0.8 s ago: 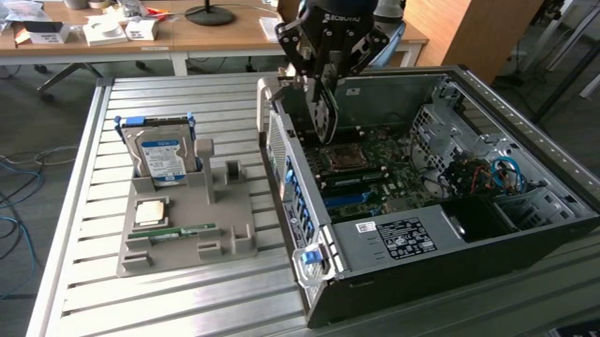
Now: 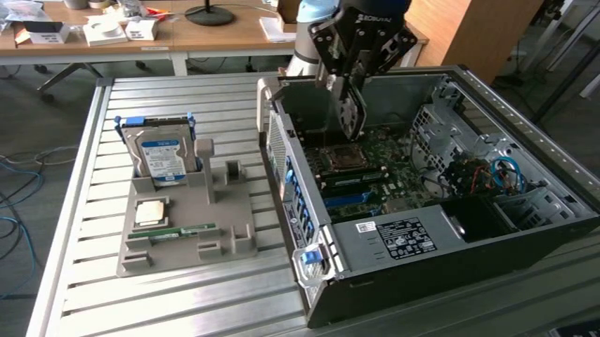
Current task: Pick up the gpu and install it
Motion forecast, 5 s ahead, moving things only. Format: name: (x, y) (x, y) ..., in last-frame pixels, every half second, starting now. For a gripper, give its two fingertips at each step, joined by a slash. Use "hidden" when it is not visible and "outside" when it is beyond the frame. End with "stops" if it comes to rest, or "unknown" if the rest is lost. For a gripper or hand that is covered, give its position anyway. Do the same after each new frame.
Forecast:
graphics card with fan: (346, 98) (359, 96) (372, 93) (382, 91) (391, 90) (401, 89) (407, 88) (411, 87) (414, 87) (417, 86) (420, 87)
gripper: (349, 95)/(338, 95) (364, 93)/(353, 94) (378, 92)/(368, 92) (391, 91)/(381, 91) (403, 90)/(393, 90) (412, 89)/(402, 89) (419, 88)/(409, 89) (426, 88)/(416, 88) stops

